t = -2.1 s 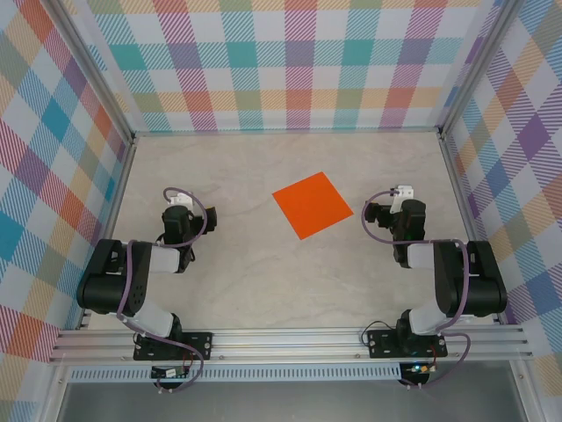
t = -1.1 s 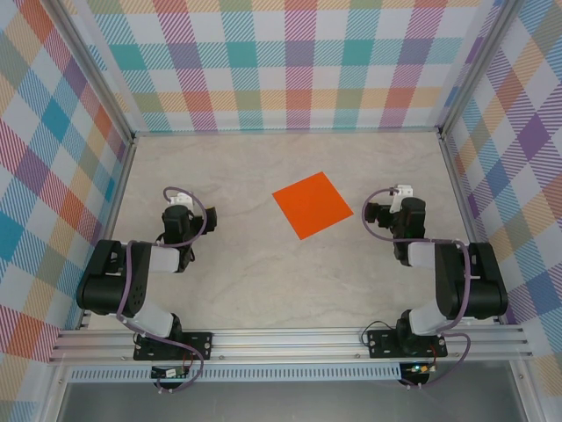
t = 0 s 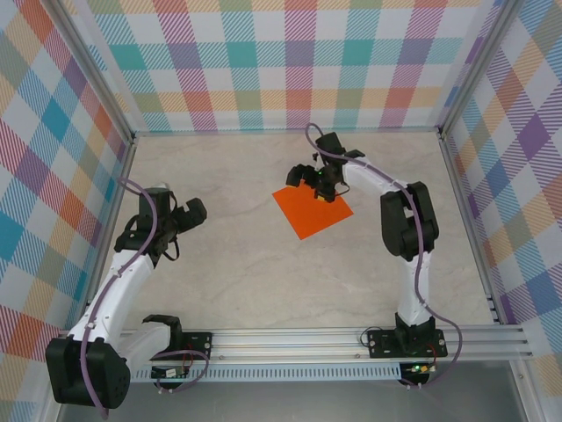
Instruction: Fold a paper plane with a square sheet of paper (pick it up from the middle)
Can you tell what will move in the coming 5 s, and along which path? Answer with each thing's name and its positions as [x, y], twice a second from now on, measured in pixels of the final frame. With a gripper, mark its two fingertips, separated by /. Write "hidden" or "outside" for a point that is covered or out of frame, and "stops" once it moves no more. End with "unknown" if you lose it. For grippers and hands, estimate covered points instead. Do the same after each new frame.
orange paper sheet: [313, 205] [317, 214] [325, 238] [329, 252] [335, 255] stops
robot's left gripper: [167, 221]/[197, 207] [173, 224]/[202, 211] [179, 224]/[207, 211] [183, 224]/[210, 212] [185, 226]/[213, 214] [191, 228]/[218, 215] [193, 229]/[219, 216] [194, 231]/[221, 218] stops
robot's right gripper: [291, 185]/[315, 196] [292, 198]/[317, 209] [302, 236]/[328, 248] [299, 218]/[327, 226] [327, 231]/[355, 241] [317, 246]/[347, 246] [320, 254]/[349, 252] stops

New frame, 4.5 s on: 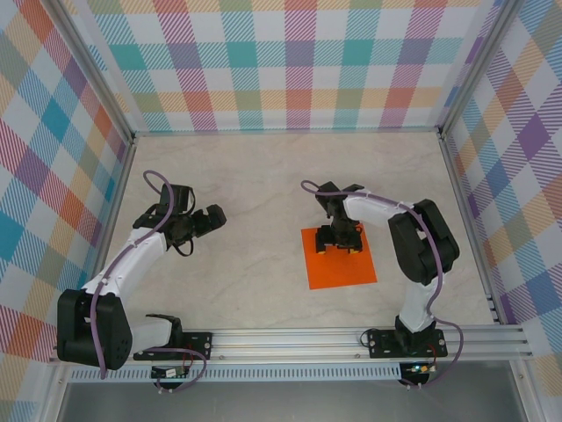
orange paper sheet: [339, 257] [336, 256] [333, 255] [303, 239] [299, 241] [308, 241] stops
robot's left gripper: [193, 232]/[220, 219] [195, 232]/[222, 219] [202, 235]/[229, 221] [214, 247]/[236, 230] [230, 245]/[251, 228] [246, 243]/[266, 229] [265, 238]/[282, 226] [278, 233]/[290, 224] [285, 228]/[293, 222] [288, 228]/[291, 225] [295, 228]/[295, 228]
robot's right gripper: [324, 252]/[348, 251] [322, 252]/[352, 252] [325, 252]/[348, 252] [290, 229]/[298, 233] [294, 234]/[309, 239] [304, 233]/[324, 237] [307, 236]/[326, 238] [307, 238]/[326, 239] stops

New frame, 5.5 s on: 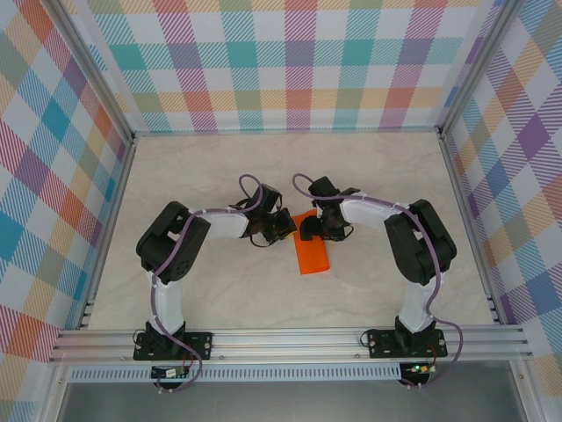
robot's right gripper: [307, 241]/[328, 241] [307, 241]/[328, 241] [307, 242]/[327, 242] [307, 242]/[327, 242] [304, 238]/[325, 238] [303, 223]/[315, 225] [300, 228]/[302, 229] [305, 230]/[307, 231] [313, 236]/[315, 236] [319, 226]/[320, 227] [308, 223]/[309, 224]

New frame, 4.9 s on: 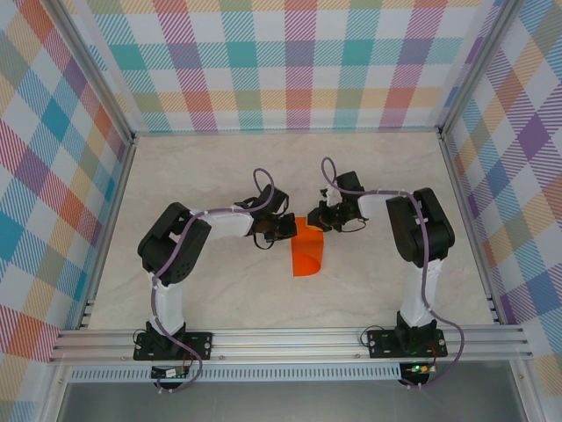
robot's left gripper: [292, 234]/[292, 234] [292, 235]/[292, 235] [289, 233]/[289, 233] [289, 233]/[289, 233] [289, 233]/[289, 233] [289, 233]/[289, 233] [289, 233]/[289, 233] [289, 233]/[289, 233] [289, 233]/[289, 233] [290, 231]/[290, 231] [273, 221]/[281, 219]
robot's right gripper: [306, 224]/[307, 225] [322, 215]/[323, 216] [308, 220]/[309, 220] [312, 248]/[313, 249] [312, 255]/[313, 255] [313, 258]/[314, 259] [321, 266]/[323, 267] [305, 251]/[306, 252] [313, 271]/[314, 271] [316, 268]/[317, 268] [311, 259]/[313, 260]

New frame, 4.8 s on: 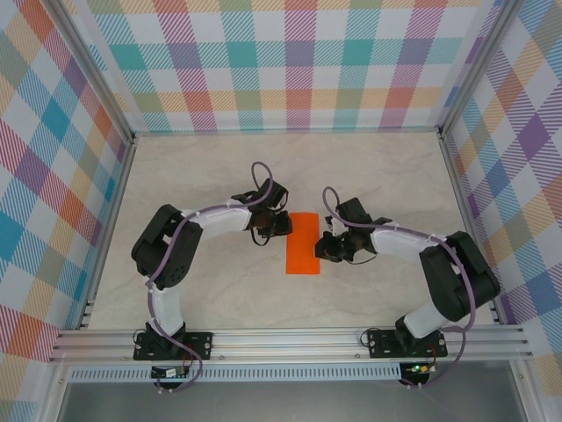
orange paper sheet: [303, 244] [288, 246] [280, 247] stops
robot's left gripper: [283, 230]/[288, 230] [249, 234]/[260, 231] [255, 250]/[256, 250] [279, 259]/[279, 259] [289, 261]/[289, 261] [288, 262]/[288, 262] [286, 264]/[286, 264] [286, 265]/[286, 265] [285, 264]/[285, 264] [286, 265]/[286, 265] [294, 255]/[294, 255]
robot's right gripper: [314, 256]/[316, 256] [300, 260]/[301, 260] [286, 253]/[287, 253] [290, 248]/[290, 248] [290, 249]/[290, 249] [290, 250]/[290, 250] [291, 252]/[291, 252] [293, 240]/[293, 240] [302, 216]/[302, 216] [293, 234]/[293, 234] [293, 238]/[293, 238]

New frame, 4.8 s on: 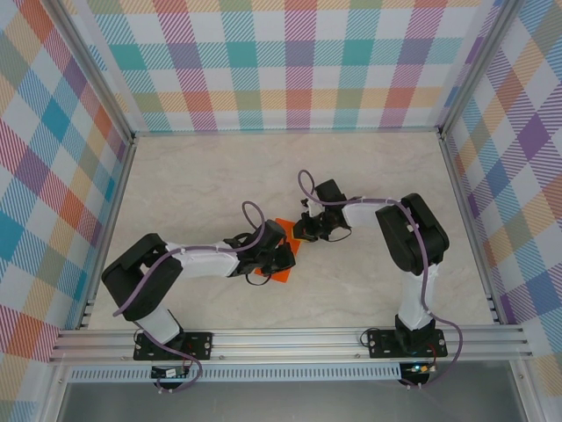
robot's left gripper: [292, 261]/[292, 261] [294, 258]/[294, 258] [292, 265]/[292, 265] [289, 278]/[289, 278] [281, 262]/[286, 261] [214, 250]/[238, 237] [209, 256]/[236, 240] [224, 265]/[249, 249] [246, 274]/[265, 262] [262, 275]/[274, 268] [264, 276]/[277, 269]
robot's right gripper: [293, 238]/[293, 238] [293, 238]/[293, 238] [293, 238]/[293, 238] [293, 238]/[293, 238] [293, 235]/[294, 235] [268, 249]/[274, 248] [277, 266]/[283, 264] [286, 230]/[298, 230] stops

